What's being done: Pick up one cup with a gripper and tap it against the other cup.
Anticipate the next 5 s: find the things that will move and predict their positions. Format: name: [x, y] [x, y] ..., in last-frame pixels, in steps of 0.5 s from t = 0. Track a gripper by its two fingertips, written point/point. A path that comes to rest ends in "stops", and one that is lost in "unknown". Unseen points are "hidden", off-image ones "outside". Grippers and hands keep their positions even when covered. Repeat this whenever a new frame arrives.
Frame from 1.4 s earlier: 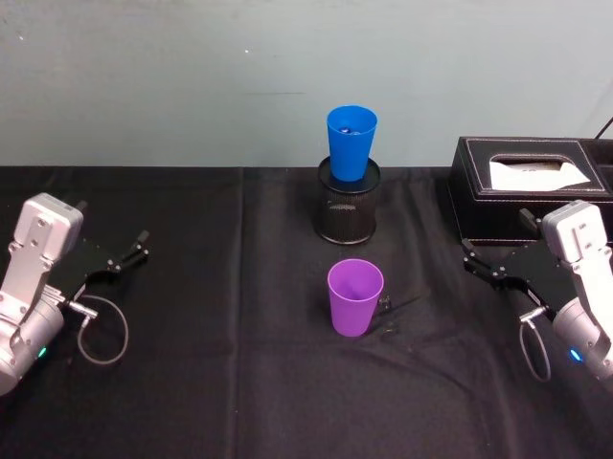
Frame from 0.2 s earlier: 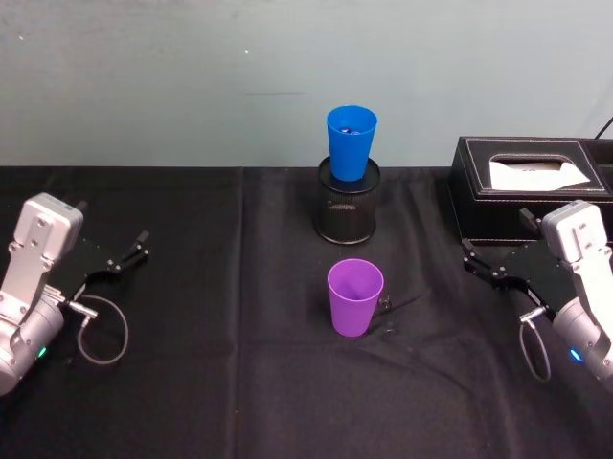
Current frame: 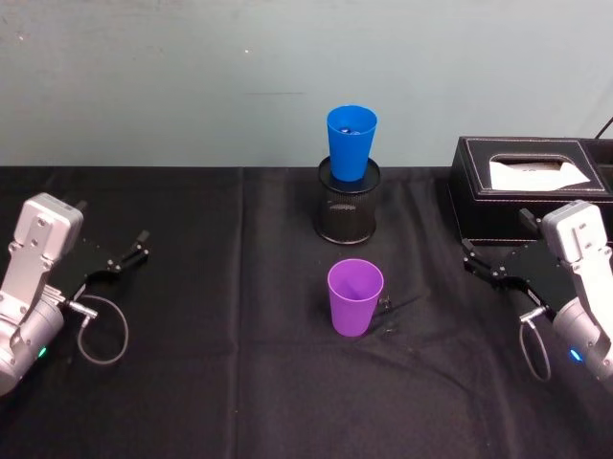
robot's right gripper: [467, 244]/[522, 215] [467, 244]/[521, 215] [467, 244]/[521, 215] [467, 244]/[522, 215] [467, 244]/[522, 215] [467, 244]/[521, 215] [462, 229]/[518, 201] [403, 299]/[442, 258] [380, 326]/[414, 282] [362, 326]/[396, 283] [344, 316]/[378, 274]

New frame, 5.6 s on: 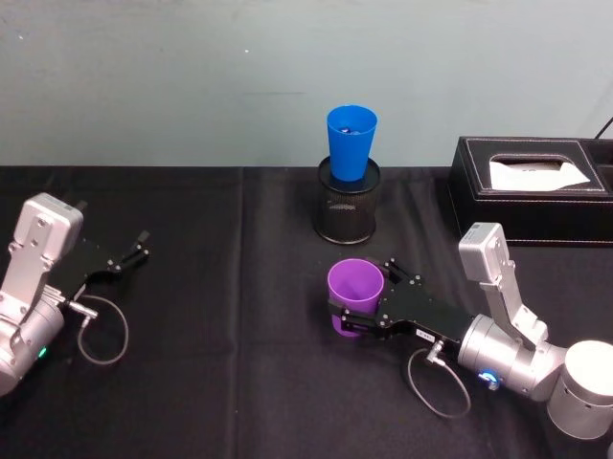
purple plastic cup: [354, 296] [354, 296] [355, 295] [356, 282] [356, 243] [355, 229] stops
robot's right gripper: [331, 304]/[366, 263] [328, 302]/[362, 262] [331, 296]/[358, 266] [333, 285]/[359, 255] [332, 237]/[357, 206] [330, 229]/[355, 196] stops

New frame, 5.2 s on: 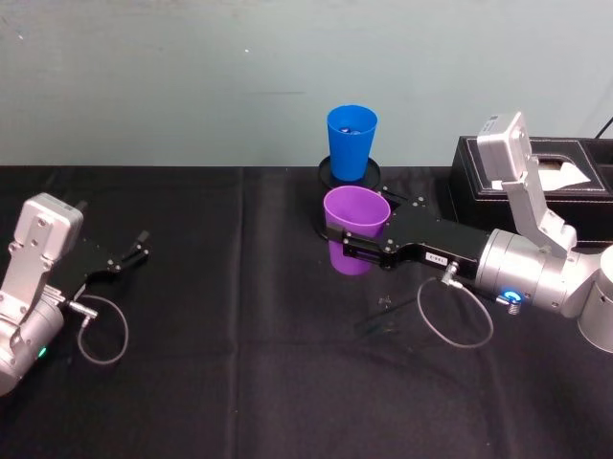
purple plastic cup: [354, 228] [354, 228] [354, 229] [351, 212] [348, 195] [347, 182] [347, 175] [347, 168] [346, 163] [345, 159] [344, 158]
robot's right gripper: [330, 228]/[355, 196] [330, 228]/[355, 196] [330, 229]/[355, 196] [329, 209]/[356, 180] [322, 187]/[349, 160] [323, 180]/[351, 155] [324, 171]/[352, 148] [324, 161]/[353, 138] [323, 158]/[351, 136] [321, 153]/[349, 130] [320, 153]/[348, 130]

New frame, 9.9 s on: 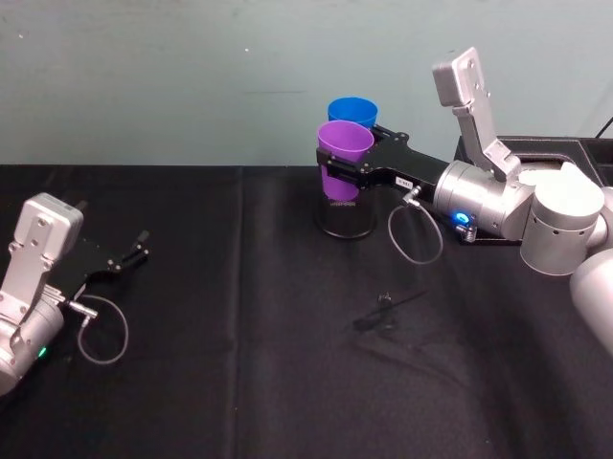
purple plastic cup: [344, 158] [345, 161] [347, 178] [354, 208] [361, 247] [357, 272] [356, 288] [356, 294] [358, 299] stops
robot's right gripper: [320, 153]/[348, 131] [322, 157]/[349, 134] [322, 171]/[349, 145] [330, 207]/[356, 177] [337, 248]/[362, 215] [335, 276]/[358, 242] [333, 294]/[356, 260] [334, 299]/[357, 265] [334, 300]/[357, 265] [331, 306]/[363, 260] [332, 291]/[365, 246]

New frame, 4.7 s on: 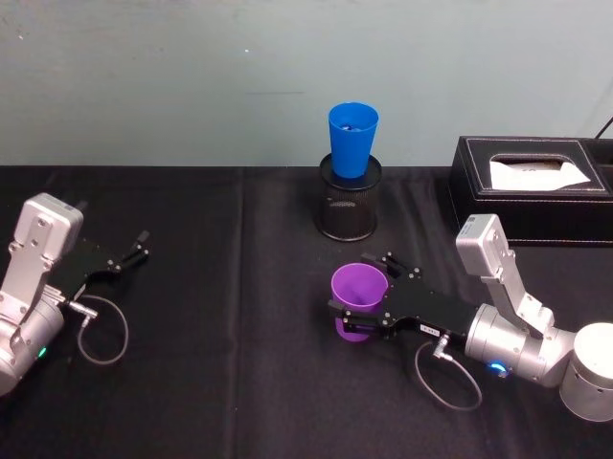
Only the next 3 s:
robot's right gripper: [331, 306]/[363, 260] [341, 261]/[377, 219] [398, 219]/[450, 192] [439, 235]/[495, 220] stops

